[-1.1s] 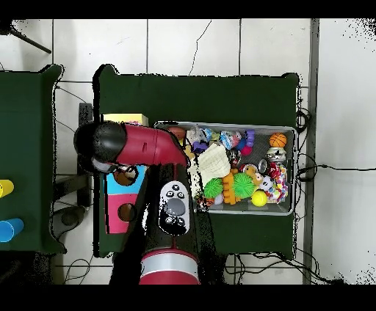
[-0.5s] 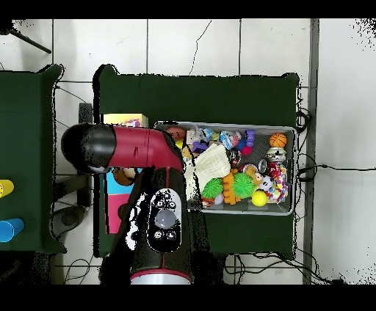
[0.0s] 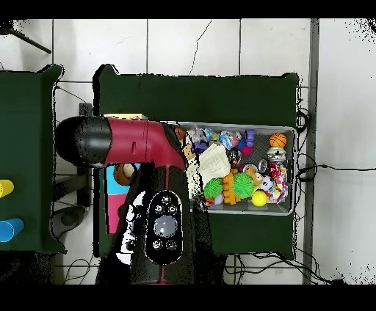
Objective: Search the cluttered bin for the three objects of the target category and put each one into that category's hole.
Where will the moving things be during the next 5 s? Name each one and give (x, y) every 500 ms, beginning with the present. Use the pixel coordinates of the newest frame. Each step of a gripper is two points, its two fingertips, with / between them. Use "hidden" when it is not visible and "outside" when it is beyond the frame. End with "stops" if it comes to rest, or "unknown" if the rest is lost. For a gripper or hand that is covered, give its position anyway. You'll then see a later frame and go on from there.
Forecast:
gripper: (120, 143)/(120, 143) (114, 161)/(114, 161) (131, 133)/(131, 133) (147, 100)/(147, 100) (150, 103)/(150, 103) (153, 110)/(153, 110) (152, 118)/(152, 118) (146, 127)/(146, 127) (141, 127)/(141, 127) (139, 128)/(139, 128) (137, 133)/(137, 133)

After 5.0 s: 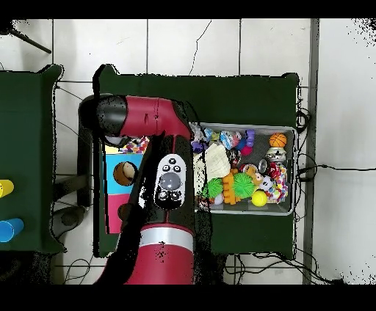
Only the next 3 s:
polka-dot cloth: (137, 138) (137, 138) (133, 137) (129, 136) stops
gripper: (137, 133)/(137, 133) (135, 134)/(135, 134) (115, 130)/(115, 130) (105, 127)/(105, 127) (111, 125)/(111, 125) (109, 120)/(109, 120) (114, 119)/(114, 119)

